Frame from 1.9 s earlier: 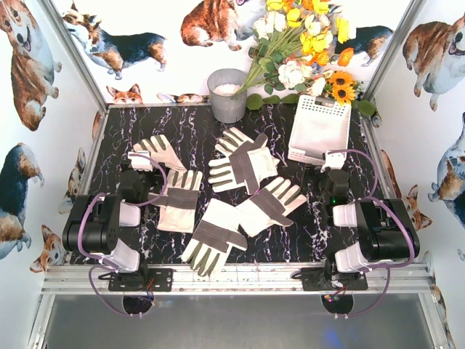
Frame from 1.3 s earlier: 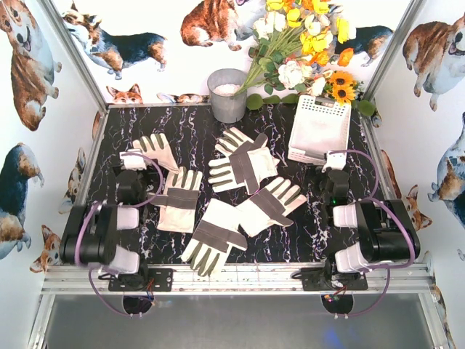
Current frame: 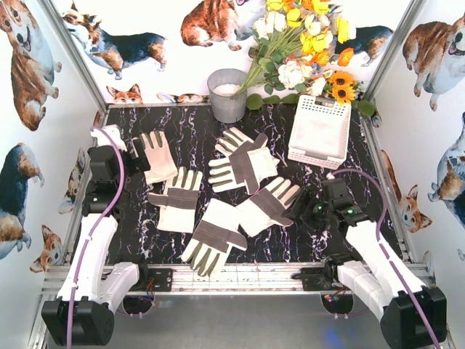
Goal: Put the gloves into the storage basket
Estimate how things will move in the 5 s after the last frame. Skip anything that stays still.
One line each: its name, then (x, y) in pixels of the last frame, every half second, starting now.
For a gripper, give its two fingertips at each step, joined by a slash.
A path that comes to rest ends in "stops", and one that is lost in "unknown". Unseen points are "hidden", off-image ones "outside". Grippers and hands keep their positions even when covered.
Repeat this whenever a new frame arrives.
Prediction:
cream and grey work glove: (269, 207) (267, 205) (272, 204) (280, 212) (280, 218) (282, 222) (284, 214) (286, 214) (278, 218) (271, 221) (271, 220)
left gripper: (132, 140)/(139, 138) (137, 144)/(143, 144) (150, 145)/(155, 145) (169, 153)/(175, 156) (197, 171)/(205, 199) (230, 191)/(243, 214) (254, 186)/(258, 209) (272, 185)/(277, 210) (271, 205)/(276, 229) (268, 222)/(272, 246) (265, 210)/(272, 234)
right gripper: (286, 214)/(299, 223) (284, 214)/(290, 218) (288, 210)/(291, 213) (286, 206)/(288, 209) (293, 215)/(295, 219) (300, 225)/(302, 228) (304, 221)/(306, 224) (305, 223)/(307, 227) (299, 215)/(300, 226) (292, 203)/(292, 221) (298, 194)/(295, 214)

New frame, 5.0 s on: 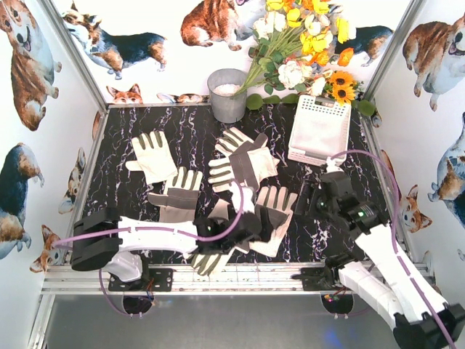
cream and grey work glove: (272, 220) (272, 220) (269, 219) (258, 219) (259, 219) (264, 221) (263, 225) (261, 227) stops
cream and grey work glove: (217, 238) (217, 238) (215, 238) (209, 240) stops
left gripper: (264, 209)/(271, 233) (268, 207)/(271, 230) (269, 215)/(270, 235) (262, 227)/(265, 247) (257, 212)/(260, 233) (265, 223)/(267, 238) (270, 233)/(272, 247) (267, 225)/(271, 242) (260, 209)/(265, 228) (255, 207)/(258, 226) (252, 212)/(256, 228)
right gripper: (299, 193)/(296, 214) (297, 204)/(293, 221) (291, 209)/(289, 225) (280, 200)/(278, 220) (279, 198)/(276, 217) (282, 200)/(278, 217) (282, 201)/(277, 217) (282, 197)/(278, 216) (281, 196)/(276, 217) (279, 200)/(273, 219) (280, 200)/(276, 216)

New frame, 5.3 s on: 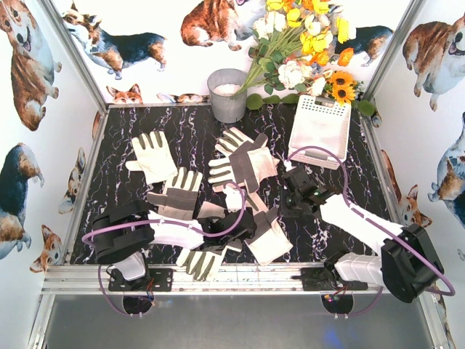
cream and grey work glove: (258, 228) (253, 228) (249, 230) stops
left gripper: (251, 214)/(254, 230) (245, 215)/(249, 231) (242, 216)/(245, 232) (242, 216)/(245, 232) (244, 216)/(247, 232) (245, 217)/(248, 231) (250, 212)/(252, 230) (242, 204)/(242, 230) (218, 211)/(221, 234) (221, 217)/(225, 234) (232, 216)/(237, 231)
right gripper: (280, 200)/(278, 214) (280, 201)/(278, 216) (280, 197)/(276, 216) (277, 196)/(271, 218) (274, 205)/(268, 223) (277, 211)/(272, 225) (281, 208)/(277, 224) (282, 204)/(277, 223) (274, 208)/(267, 226) (274, 208)/(267, 227) (277, 207)/(270, 227)

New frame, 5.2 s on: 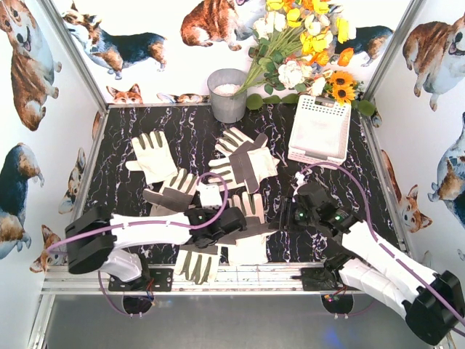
cream and grey work glove: (201, 244) (200, 245) (199, 245) (206, 239) (214, 229) (221, 224) (231, 222) (241, 210) (251, 190) (259, 172) (265, 164)
left gripper: (237, 215)/(241, 230) (238, 225)/(241, 233) (236, 227)/(239, 233) (238, 220)/(240, 225) (238, 217)/(240, 221) (236, 218)/(238, 222) (238, 218)/(240, 222) (243, 209)/(246, 213) (251, 190)/(253, 193) (257, 173)/(258, 176) (249, 172)/(250, 175)
right gripper: (279, 207)/(271, 227) (281, 208)/(273, 229) (282, 205)/(273, 227) (278, 203)/(282, 217) (273, 200)/(286, 212) (269, 197)/(281, 214) (267, 196)/(272, 219) (261, 198)/(265, 211) (263, 188)/(266, 191) (270, 170)/(271, 173) (272, 161)/(274, 164)

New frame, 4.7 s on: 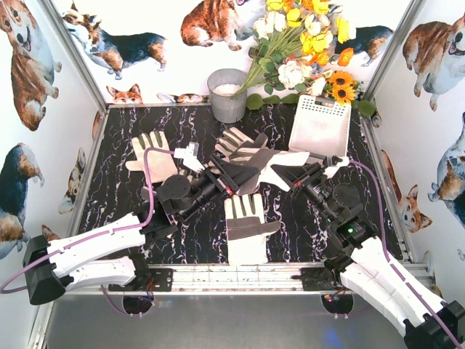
cream and grey work glove: (262, 167) (266, 162) (263, 160) (263, 160) (250, 168) (214, 177) (194, 180) (200, 179) (214, 177) (228, 175) (234, 171)
left gripper: (258, 169)/(259, 172) (245, 174)/(246, 177) (253, 164)/(254, 167) (262, 161)/(263, 164) (252, 166)/(253, 169) (226, 175)/(227, 178) (211, 180)/(213, 184) (204, 172)/(210, 181) (194, 157)/(208, 173) (185, 142)/(206, 165) (188, 143)/(207, 164)
right gripper: (271, 165)/(272, 168) (273, 159)/(275, 162) (272, 160)/(273, 163) (272, 167)/(274, 170) (271, 179)/(273, 187) (263, 185)/(268, 205) (234, 202)/(246, 223) (222, 199)/(234, 218) (229, 191)/(237, 203) (236, 182)/(240, 189) (239, 175)/(240, 178)

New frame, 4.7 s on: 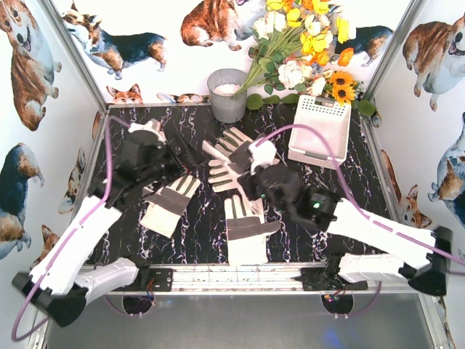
cream and grey work glove: (235, 174) (234, 168) (232, 162) (230, 159) (228, 164) (229, 173) (238, 203) (244, 223) stops
left gripper: (180, 135)/(205, 161) (194, 149)/(210, 167) (208, 164)/(214, 173) (216, 173)/(216, 176) (212, 171)/(213, 174) (209, 170)/(210, 173) (223, 199)/(223, 202) (231, 216)/(231, 220) (231, 217)/(231, 221) (232, 212)/(231, 221) (233, 205)/(230, 220)
right gripper: (239, 178)/(241, 182) (238, 172)/(240, 175) (237, 166)/(238, 169) (235, 163)/(236, 166) (238, 169)/(239, 171) (243, 177)/(244, 179) (252, 207)/(253, 210) (257, 226)/(258, 229) (255, 231)/(256, 234) (253, 232)/(254, 235) (257, 226)/(256, 236)

